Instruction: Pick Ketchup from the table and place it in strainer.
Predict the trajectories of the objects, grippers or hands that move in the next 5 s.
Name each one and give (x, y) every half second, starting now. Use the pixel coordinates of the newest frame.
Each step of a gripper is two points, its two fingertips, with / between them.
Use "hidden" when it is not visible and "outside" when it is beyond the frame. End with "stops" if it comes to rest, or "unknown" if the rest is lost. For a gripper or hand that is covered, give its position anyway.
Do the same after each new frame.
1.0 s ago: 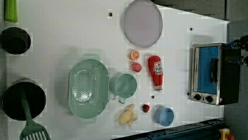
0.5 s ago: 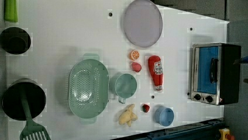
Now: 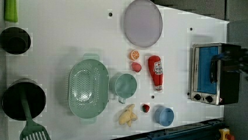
red plush ketchup bottle: (156, 72) (156, 72) (156, 72) (156, 72) (156, 72) (159, 75) (176, 76) (187, 76) (143, 87) (99, 95) (82, 93)
robot gripper: (212, 58)/(224, 69) (182, 64)/(194, 64) (167, 67)/(179, 67) (158, 70)/(169, 70) (151, 72)/(161, 72) (153, 74)/(161, 74) (170, 74)/(177, 74) (177, 73)/(185, 74) (135, 84)/(143, 84) (92, 89)/(101, 89) (85, 85)/(96, 85)

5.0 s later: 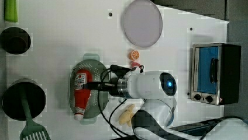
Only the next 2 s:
robot gripper: (83, 86)/(94, 86) (110, 71)/(122, 75) (160, 68)/(170, 78) (210, 64)/(217, 81) (236, 62)/(242, 82)

